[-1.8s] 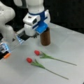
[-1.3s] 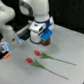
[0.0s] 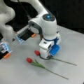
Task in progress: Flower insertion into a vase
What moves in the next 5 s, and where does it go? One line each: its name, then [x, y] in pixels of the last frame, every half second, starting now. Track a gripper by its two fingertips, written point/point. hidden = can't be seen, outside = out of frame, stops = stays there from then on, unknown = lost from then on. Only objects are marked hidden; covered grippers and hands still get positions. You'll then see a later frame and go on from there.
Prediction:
red tulip with green stem: [54, 58] [54, 58] [54, 58] [53, 58] [53, 59] [54, 59] [54, 57] [52, 53] [49, 45] [44, 36] [41, 29]
gripper: [49, 57]/[55, 50] [49, 59]/[55, 52] [50, 61]/[56, 54] [50, 63]/[56, 56] [51, 63]/[56, 58] [54, 62]/[55, 60] [55, 60]/[55, 60] [53, 54]/[53, 54] [49, 46]/[49, 46] [44, 37]/[44, 37] [39, 32]/[40, 32]

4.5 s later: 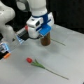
red tulip with green stem: [44, 36] [41, 29] [37, 20] [37, 14] [36, 13] [36, 12] [33, 12] [31, 12] [32, 12] [33, 13] [34, 15]
gripper: [44, 37]/[44, 37] [39, 32]/[40, 32] [35, 22]/[35, 22] [36, 14]/[37, 14] [36, 14]/[36, 14] [35, 13]/[36, 13] [32, 12]/[33, 12] [31, 13]/[31, 13] [32, 12]/[32, 12] [32, 14]/[33, 13] [32, 14]/[33, 13]

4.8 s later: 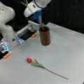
red tulip with green stem: [33, 14] [35, 16] [37, 19] [37, 20] [38, 21] [39, 22] [39, 22] stops
gripper: [32, 13]/[32, 13] [34, 16]/[35, 15] [37, 20]/[38, 19] [38, 21]/[39, 21] [39, 23]/[40, 22] [40, 23]/[40, 23] [39, 24]/[41, 22] [37, 25]/[44, 21] [38, 26]/[46, 21] [39, 25]/[47, 20] [35, 30]/[43, 24]

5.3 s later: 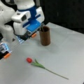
red tulip with green stem: [46, 68] [46, 68] [46, 68] [46, 68] [46, 68] [46, 68] [46, 68] [46, 68] [46, 68] [46, 67] [46, 67]
gripper: [29, 38]/[38, 31] [27, 54]/[37, 46] [32, 58]/[40, 50] [36, 67]/[43, 58] [40, 71]/[47, 63] [41, 73]/[48, 65] [42, 74]/[48, 66] [42, 74]/[48, 66] [45, 70]/[48, 66] [47, 68]/[47, 68] [46, 68]/[46, 67]

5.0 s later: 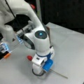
red tulip with green stem: [46, 67] [42, 55] [38, 43] [38, 37] [38, 32] [37, 27] [37, 21] [36, 17] [35, 14] [34, 13] [31, 13]
gripper: [46, 68]/[46, 67] [43, 58]/[43, 58] [37, 42]/[37, 42] [37, 40]/[37, 40] [37, 33]/[38, 33] [36, 28]/[37, 28] [36, 23]/[37, 22] [34, 15]/[35, 15] [34, 14]/[34, 14] [34, 14]/[34, 13] [30, 14]/[30, 13]

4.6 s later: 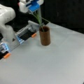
red tulip with green stem: [34, 13] [30, 13] [32, 13] [34, 14] [35, 15] [36, 17] [37, 19] [39, 21] [39, 23] [38, 23] [38, 23]
gripper: [33, 13]/[33, 13] [30, 14]/[30, 14] [32, 14]/[32, 14] [33, 13]/[34, 13] [33, 12]/[33, 12] [34, 15]/[35, 15] [38, 20]/[38, 20] [39, 22]/[40, 22] [40, 25]/[40, 25] [37, 28]/[42, 25] [37, 28]/[45, 24]

